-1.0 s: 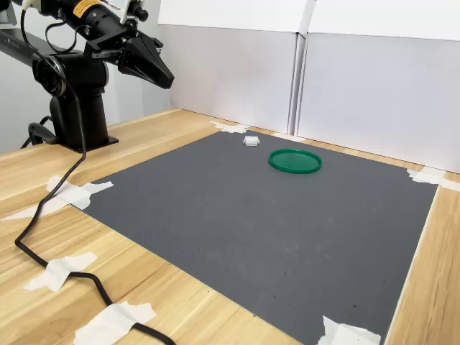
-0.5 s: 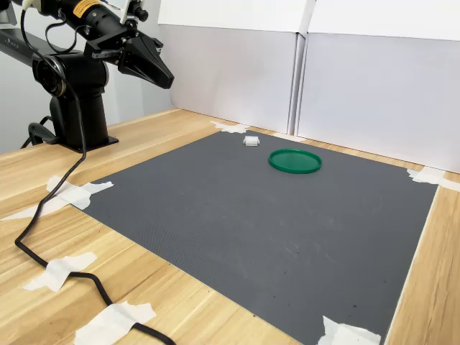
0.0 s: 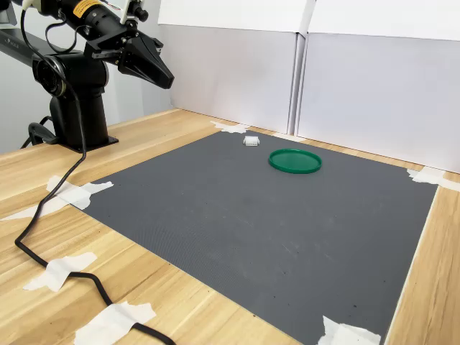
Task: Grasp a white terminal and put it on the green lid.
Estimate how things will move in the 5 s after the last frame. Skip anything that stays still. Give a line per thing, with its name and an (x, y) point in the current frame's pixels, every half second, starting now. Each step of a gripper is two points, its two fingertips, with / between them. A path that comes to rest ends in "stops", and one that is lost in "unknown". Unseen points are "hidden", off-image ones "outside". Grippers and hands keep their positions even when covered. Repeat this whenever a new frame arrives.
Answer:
gripper: (170, 86)/(170, 86) (172, 83)/(172, 83) (201, 55)/(201, 55) (202, 68)/(203, 69) (202, 82)/(229, 88) (228, 80)/(252, 85) (239, 113)/(262, 123) (240, 128)/(262, 140) (242, 129)/(265, 140) (240, 134)/(263, 143) (241, 139)/(257, 146)

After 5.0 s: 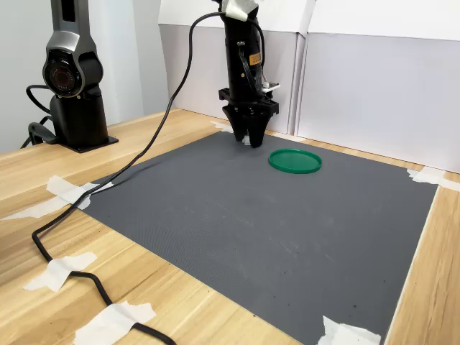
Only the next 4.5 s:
white terminal: (250, 140) (245, 131) (260, 139) (275, 147) (290, 155) stops
gripper: (241, 139)/(257, 146) (239, 129)/(252, 135) (288, 106)/(303, 109) (289, 148)/(304, 154) (283, 154)/(297, 161) (286, 128)/(308, 136) (271, 73)/(272, 73) (211, 24)/(211, 24) (153, 72)/(153, 72) (147, 77)/(147, 77)

